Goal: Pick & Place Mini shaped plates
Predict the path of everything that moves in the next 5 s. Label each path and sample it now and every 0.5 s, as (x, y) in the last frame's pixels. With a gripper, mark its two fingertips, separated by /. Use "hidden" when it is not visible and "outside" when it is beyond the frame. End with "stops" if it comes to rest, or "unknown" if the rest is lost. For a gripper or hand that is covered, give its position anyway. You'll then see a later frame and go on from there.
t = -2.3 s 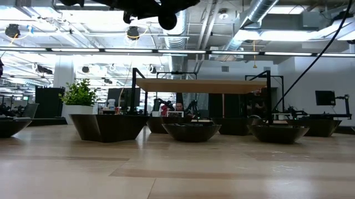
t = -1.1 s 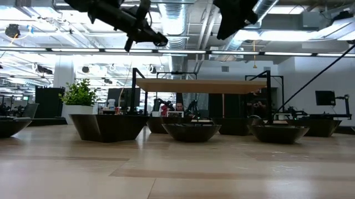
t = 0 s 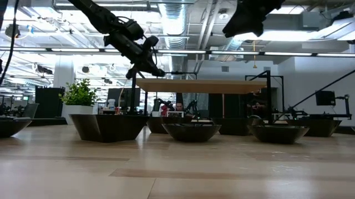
robot's left gripper: (159, 75)/(159, 74) (158, 77)/(159, 76) (158, 78)/(158, 77) (158, 78)/(159, 77) (155, 73)/(158, 69) (158, 48)/(160, 43) (139, 25)/(140, 18) (132, 19)/(131, 11) (132, 18)/(132, 9) (133, 16)/(132, 7) (134, 11)/(134, 2)
robot's right gripper: (223, 31)/(225, 35) (225, 29)/(227, 33) (225, 29)/(227, 33) (224, 27)/(226, 31) (224, 27)/(226, 31) (227, 29)/(228, 33) (293, 24)/(290, 35) outside outside outside outside

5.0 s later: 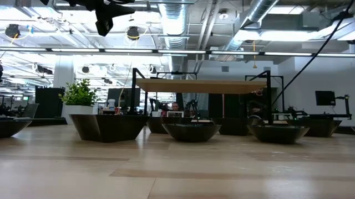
small black teardrop dish: hidden hidden hidden hidden hidden (219, 34) (193, 26) (177, 24) (167, 25) (163, 25) (165, 22)
robot's left gripper: (134, 11)/(134, 2) (135, 10)/(134, 1) (135, 10)/(134, 0) (135, 9)/(134, 0) (133, 3)/outside (142, 13)/outside (160, 20)/(163, 14) (160, 17)/(164, 13) (161, 17)/(165, 13) (157, 19)/(161, 15) (156, 20)/(161, 17)
robot's right gripper: outside outside outside outside outside (220, 36)/(220, 36) (198, 25)/(198, 25) (182, 22)/(182, 22) (175, 19)/(175, 19) (170, 23)/(170, 23) (170, 16)/(170, 16)

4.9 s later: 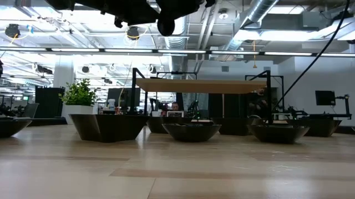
small black teardrop dish: (166, 23) (163, 21) (161, 19) (158, 17) (161, 37) (160, 57) (158, 67) (159, 72) stops
robot's left gripper: (156, 20)/(161, 17) (157, 19)/(160, 16) (159, 17)/(159, 16) (155, 19)/(155, 19) (157, 41)/(157, 40) (158, 61)/(158, 61) (153, 67)/(153, 67) (156, 73)/(157, 72) (154, 75)/(154, 75) stops
robot's right gripper: (171, 17)/(171, 17) (169, 15)/(169, 15) (167, 15)/(167, 15) (177, 3)/outside (231, 21)/(238, 21) (242, 25)/(247, 27) (260, 24)/(263, 28) (265, 21)/(266, 26) (268, 19)/(269, 25) (277, 32)/(277, 38) (282, 28)/(282, 34)

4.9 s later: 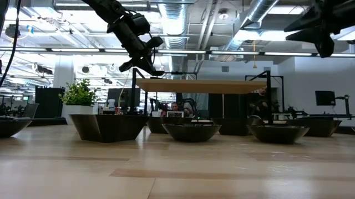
robot's left gripper: (154, 75)/(154, 75) (154, 75)/(154, 75) (154, 77)/(154, 76) (153, 78)/(154, 78) (154, 78)/(156, 77) (150, 60)/(152, 59) (136, 16)/(136, 14) (116, 24)/(116, 23) (105, 33)/(105, 32) (86, 40)/(86, 38) (82, 36)/(82, 35)
robot's right gripper: (283, 31)/(284, 38) (278, 29)/(278, 36) (282, 23)/(281, 31) (282, 22)/(281, 30) (282, 22)/(281, 30) (282, 22)/(281, 30) (283, 12)/(281, 21) (284, 9)/(282, 18) (285, 8)/(282, 17) outside outside/(266, 5)

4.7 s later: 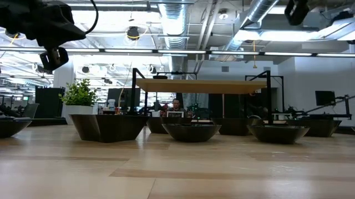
robot's left gripper: (84, 37)/(84, 36) (81, 32)/(81, 31) (81, 30)/(81, 29) (81, 29)/(81, 28) (81, 28)/(81, 27) (82, 28)/(81, 27) (82, 27)/(81, 26) (82, 26)/(82, 24) (83, 25)/(83, 24) (84, 24)/(84, 23) (85, 27)/(85, 26)
robot's right gripper: outside (271, 4)/(271, 15) (282, 21)/(284, 33) (298, 56)/(302, 64) (310, 55)/(314, 63) (301, 86)/(305, 91) (267, 93)/(274, 96) (255, 98)/(262, 101) (251, 117)/(257, 118) (245, 125)/(250, 126) (245, 124)/(245, 124)

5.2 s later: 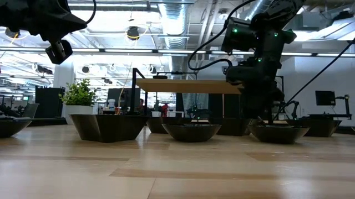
black angular bowl: (230, 127) (233, 101) (228, 50) (207, 35) (196, 50) (193, 64) (193, 72) (193, 75) stops
robot's right gripper: (245, 124)/(245, 124) (247, 91)/(247, 91) (248, 50)/(248, 50) (217, 42)/(217, 42) (207, 46)/(207, 46) (202, 70)/(202, 70) (205, 72)/(205, 72) (204, 73)/(204, 73) (205, 77)/(205, 77) (204, 76)/(205, 77) (205, 73)/(206, 74)

